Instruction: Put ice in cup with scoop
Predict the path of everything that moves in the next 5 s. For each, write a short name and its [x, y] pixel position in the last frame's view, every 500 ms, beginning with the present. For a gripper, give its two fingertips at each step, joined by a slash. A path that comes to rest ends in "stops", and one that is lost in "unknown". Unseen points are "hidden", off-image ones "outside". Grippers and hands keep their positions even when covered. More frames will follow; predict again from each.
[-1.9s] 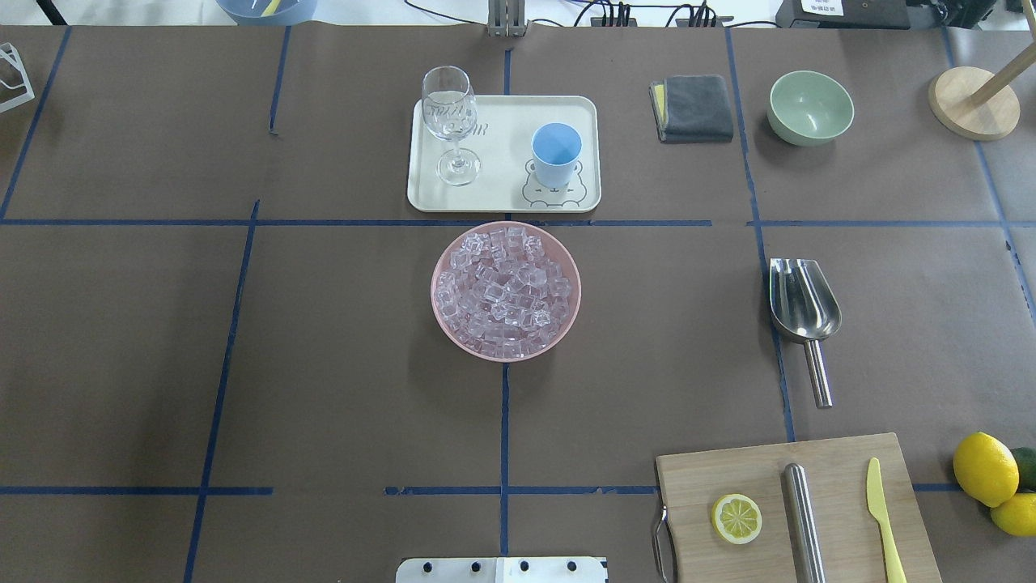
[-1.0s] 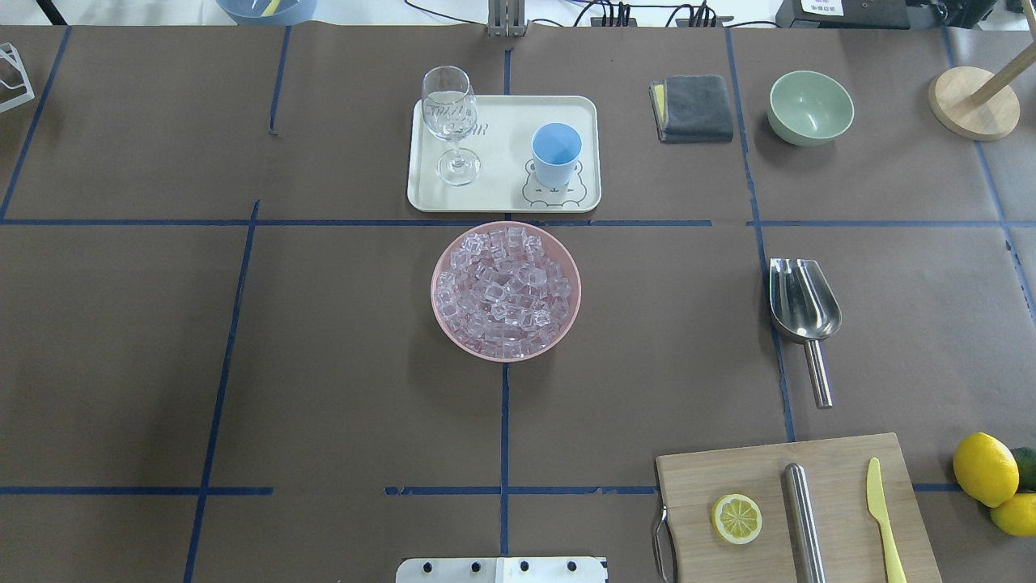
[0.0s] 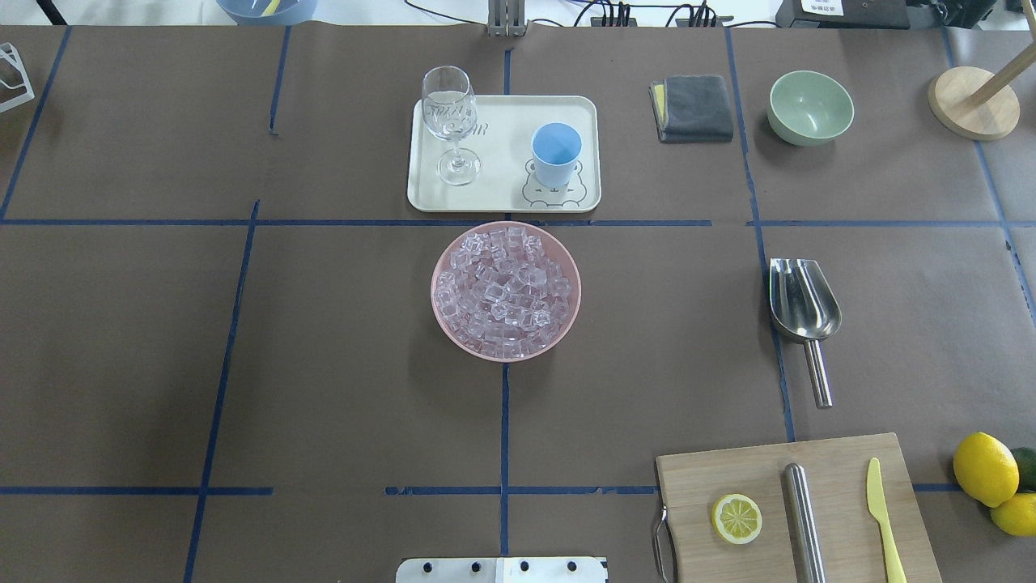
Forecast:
robot's left gripper: outside outside outside outside/[25, 139] [176, 168]/[186, 222] [299, 234]/[297, 289] [363, 257]/[359, 313] [410, 277]/[410, 333] [435, 292]/[437, 349] stops
robot's right gripper: outside outside outside outside [975, 244]/[1034, 236] [884, 262]/[948, 256] [828, 287]/[891, 284] [819, 291]/[882, 289] [815, 294]/[878, 292] [776, 322]/[840, 326] [769, 357]/[833, 360]

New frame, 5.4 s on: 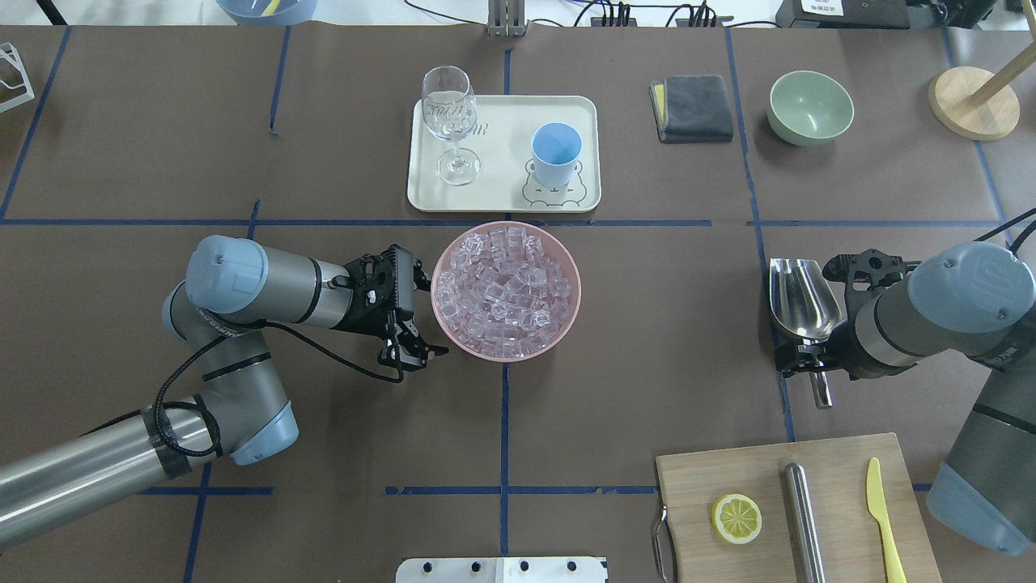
metal ice scoop: [806, 317] [803, 317] [797, 317] [791, 317] [750, 313] [709, 309] [668, 305] [630, 318] [597, 327] [571, 329] [552, 324]
robot's right gripper: [784, 371]/[845, 373] [787, 383]/[840, 385] [803, 387]/[819, 387] [795, 388]/[809, 388] [782, 384]/[794, 378] [755, 370]/[766, 361] [721, 377]/[733, 367] [688, 387]/[699, 374] [686, 371]/[695, 355] [661, 361]/[668, 345] [642, 356]/[650, 340]

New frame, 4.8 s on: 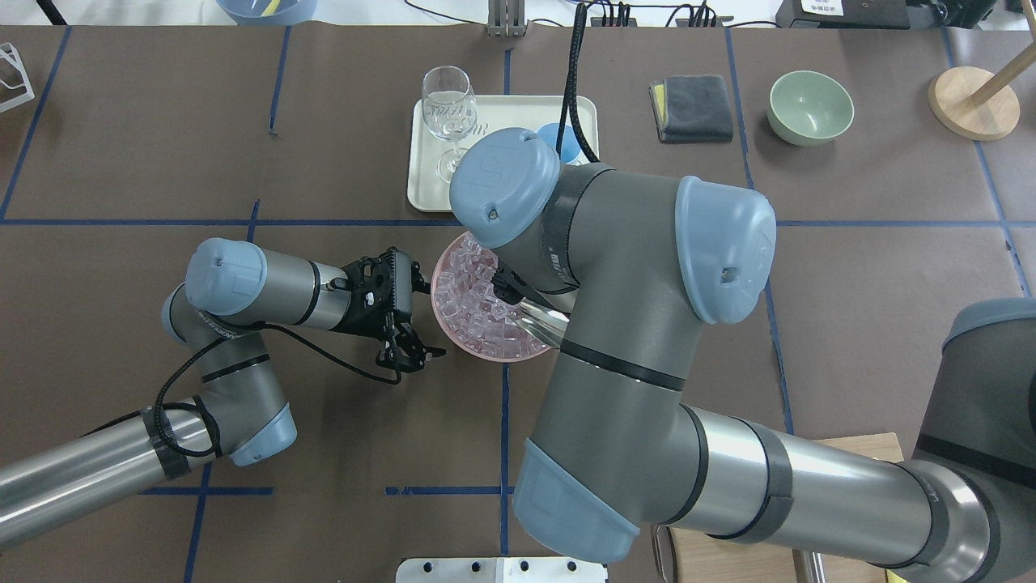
metal ice scoop: [557, 327] [546, 321] hidden hidden hidden hidden hidden hidden hidden [522, 253] [548, 211]
pink bowl of ice cubes: [505, 291] [505, 291] [504, 287] [503, 287] [502, 288] [500, 282] [502, 272] stops
robot's right gripper: [646, 356]/[654, 341] [637, 353]/[645, 338] [610, 342]/[618, 328] [593, 337]/[601, 323] [588, 337]/[595, 324] [584, 337]/[591, 324] [576, 339]/[584, 326] [599, 348]/[607, 335] [591, 343]/[600, 330] [593, 323]/[603, 310] [608, 284]/[620, 272]

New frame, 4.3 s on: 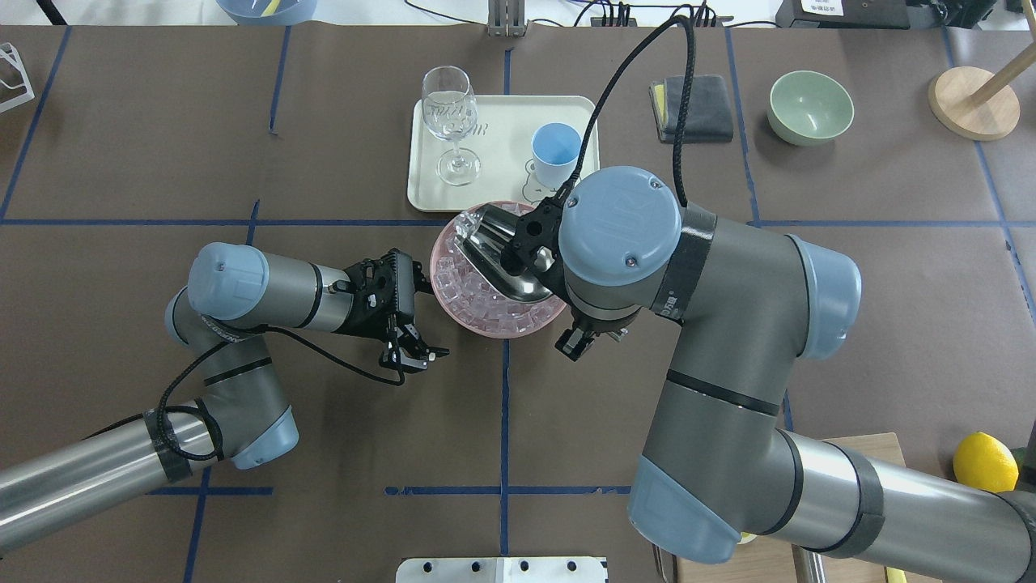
metal ice scoop: [515, 266] [540, 223] [566, 181] [588, 146] [597, 133] hidden hidden hidden hidden hidden hidden
robot's right gripper: [593, 330]/[602, 318] [598, 297]/[610, 285] [633, 253]/[644, 242] [659, 207]/[670, 196] [683, 197]/[694, 186] [700, 204]/[711, 192] [697, 199]/[707, 186] [697, 198]/[707, 185] [696, 198]/[706, 186] [696, 192]/[707, 180] [725, 175]/[740, 169]

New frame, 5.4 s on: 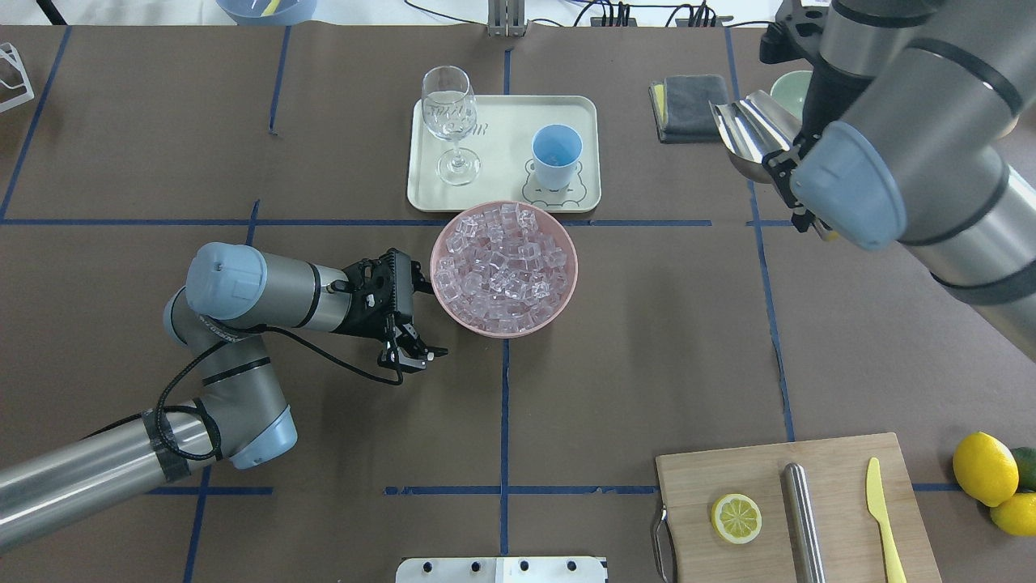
metal ice scoop: [766, 151] [818, 208] [864, 264] [847, 299] [830, 334] stops
robot's left gripper: [437, 296]/[440, 352] [435, 293]/[438, 349] [435, 293]/[438, 349] [436, 293]/[438, 350] [436, 293]/[438, 350] [436, 293]/[438, 350] [434, 292]/[437, 348] [417, 261]/[422, 318] [345, 213]/[355, 269] [213, 160]/[229, 208] [15, 97]/[54, 132]
robot's right gripper: [797, 228]/[815, 224] [863, 286]/[880, 284] [866, 351]/[882, 351] [830, 394]/[845, 395] [820, 413]/[834, 415] [810, 414]/[842, 417] [809, 371]/[870, 378] [904, 296]/[964, 288] outside outside outside

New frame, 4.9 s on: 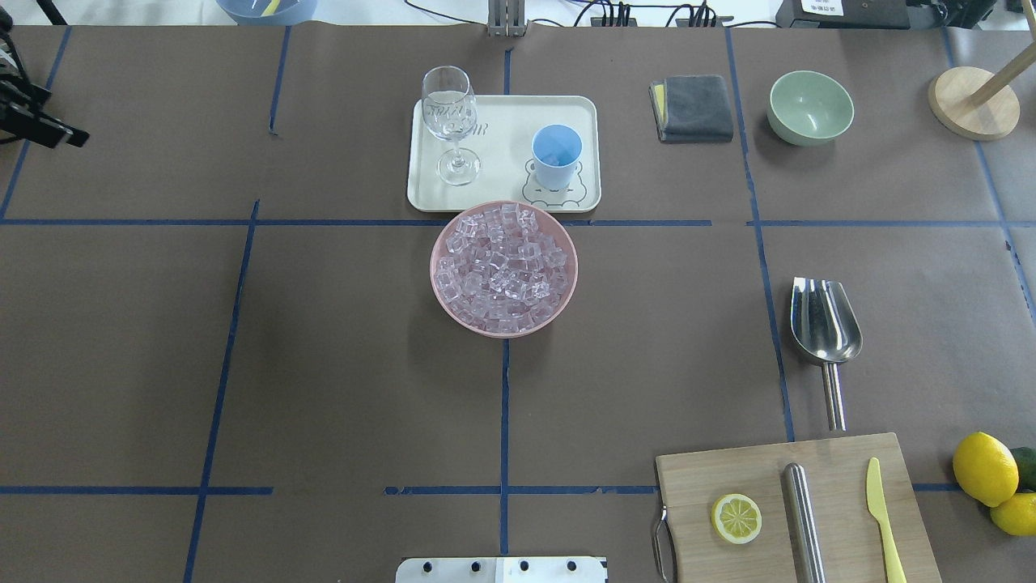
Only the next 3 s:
robot's left gripper: [55, 107]/[89, 145] outside outside outside stops

